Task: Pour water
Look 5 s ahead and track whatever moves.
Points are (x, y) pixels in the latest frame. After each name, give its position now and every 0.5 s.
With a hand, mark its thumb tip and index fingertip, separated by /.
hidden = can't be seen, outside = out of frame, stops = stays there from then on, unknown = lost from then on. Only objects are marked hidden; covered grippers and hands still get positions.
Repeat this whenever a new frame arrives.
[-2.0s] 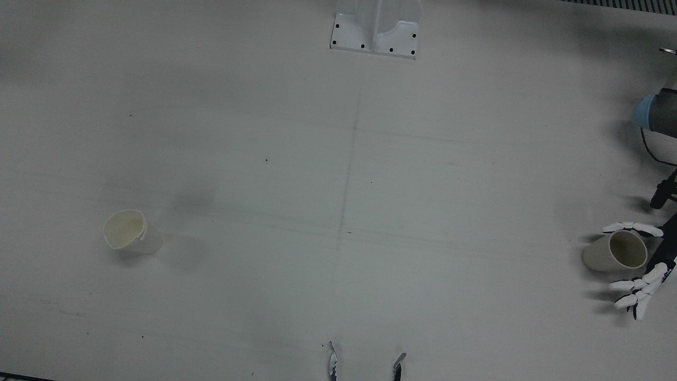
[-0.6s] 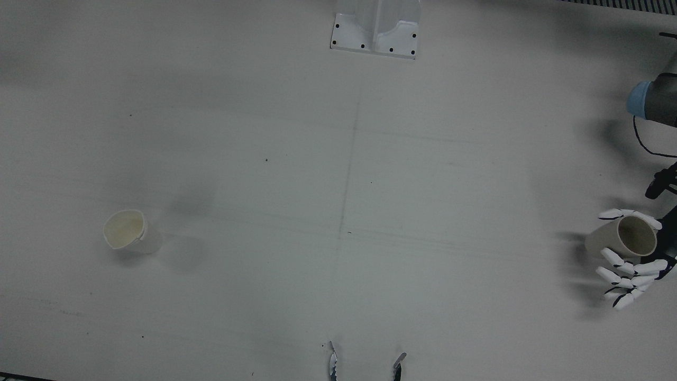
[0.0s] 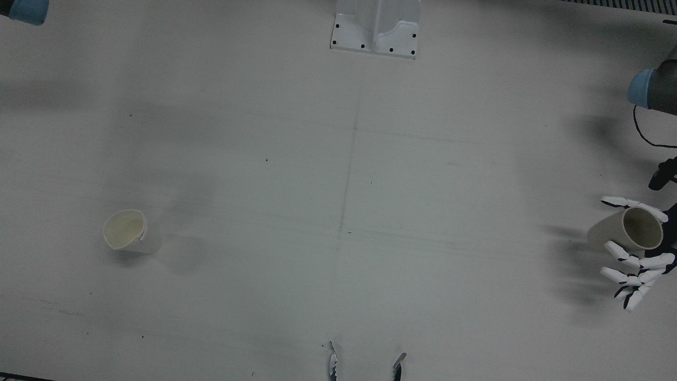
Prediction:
beige cup: (626, 230) (636, 227) (639, 225) (640, 225) stops
left robot hand: outside (22, 177)/(0, 259) (67, 177)/(1, 264) (94, 181)/(9, 267) (108, 188)/(20, 269) (121, 193)/(33, 270) (131, 193)/(42, 269) (128, 194)/(41, 274) (127, 200)/(48, 278) (140, 206)/(64, 284) (152, 206)/(77, 285)
right robot hand: (602, 199)/(606, 242) (616, 186)/(618, 242) (621, 180)/(622, 241) (622, 180)/(623, 240) (622, 180)/(623, 240) stops

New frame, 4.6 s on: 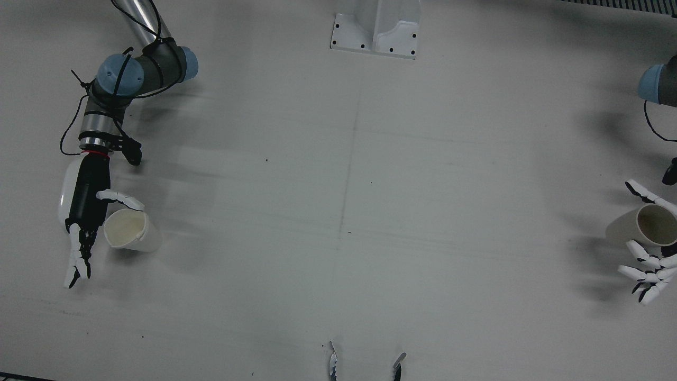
white paper cup: (131, 232) (131, 230) (132, 227) (133, 223) (134, 220) (135, 219) (136, 217) (136, 213) (136, 208) (135, 204) (135, 198)
beige cup: (644, 226) (644, 226) (645, 227) (645, 227) (646, 227) (647, 227) (648, 226) (648, 226) (647, 225) (637, 224) (598, 219)
left robot hand: (144, 207)/(68, 286) (156, 206)/(81, 284) (161, 205)/(103, 269) (163, 204)/(129, 246) (166, 203)/(140, 237) (169, 201)/(141, 236) (171, 199)/(142, 234) (170, 199)/(142, 230) (170, 199)/(143, 226) (168, 196)/(140, 221) (169, 186)/(139, 211)
right robot hand: (626, 181)/(627, 242) (626, 181)/(628, 242) (627, 182)/(628, 243) (627, 183)/(628, 243) (628, 183)/(629, 243) (629, 182)/(631, 242) (630, 181)/(633, 241) (630, 180)/(632, 241) (630, 179)/(632, 240) (623, 178)/(622, 240) (588, 171)/(581, 234)

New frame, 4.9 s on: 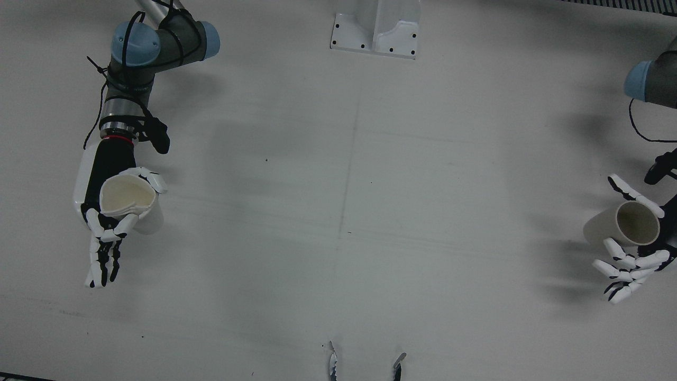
white paper cup: (131, 202) (143, 188) (155, 173) (172, 157) (203, 138) (233, 119) (248, 102) (210, 98) (152, 102) (94, 105) (46, 117)
beige cup: (622, 224) (539, 207) (457, 189) (393, 173) (379, 161) (364, 148) (352, 137) (402, 163) (480, 206) (558, 249) (651, 270)
left robot hand: (165, 190)/(135, 216) (180, 174)/(149, 199) (195, 158)/(162, 182) (212, 143)/(181, 167) (234, 128)/(215, 156) (255, 112)/(248, 145) (264, 92)/(268, 130) (232, 88)/(229, 126) (184, 92)/(167, 130) (136, 96)/(105, 133) (93, 122)/(50, 162)
right robot hand: (609, 176)/(605, 239) (534, 158)/(520, 219) (459, 140)/(435, 199) (401, 124)/(370, 181) (388, 113)/(355, 169) (375, 102)/(340, 156) (364, 93)/(328, 144) (407, 117)/(379, 172) (476, 157)/(459, 218) (545, 197)/(539, 264) (634, 220)/(641, 288)

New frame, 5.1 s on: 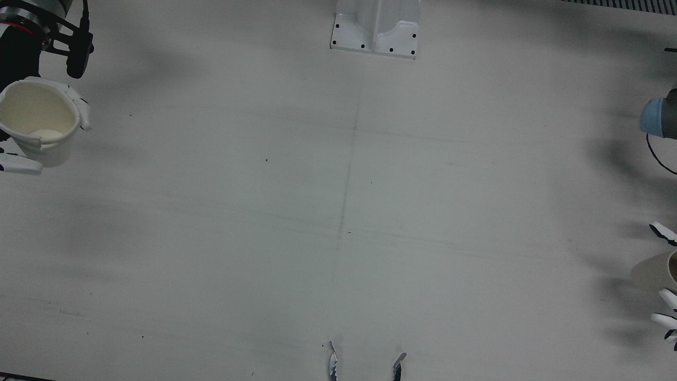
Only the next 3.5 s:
white paper cup: (39, 120) (29, 131) (18, 141) (24, 159) (71, 191) (106, 215) hidden hidden
left robot hand: (87, 128)/(41, 168) (72, 138)/(26, 177) (57, 148)/(11, 186) (46, 156)/(0, 196) (45, 157)/(0, 208) (44, 158)/(0, 217) stops

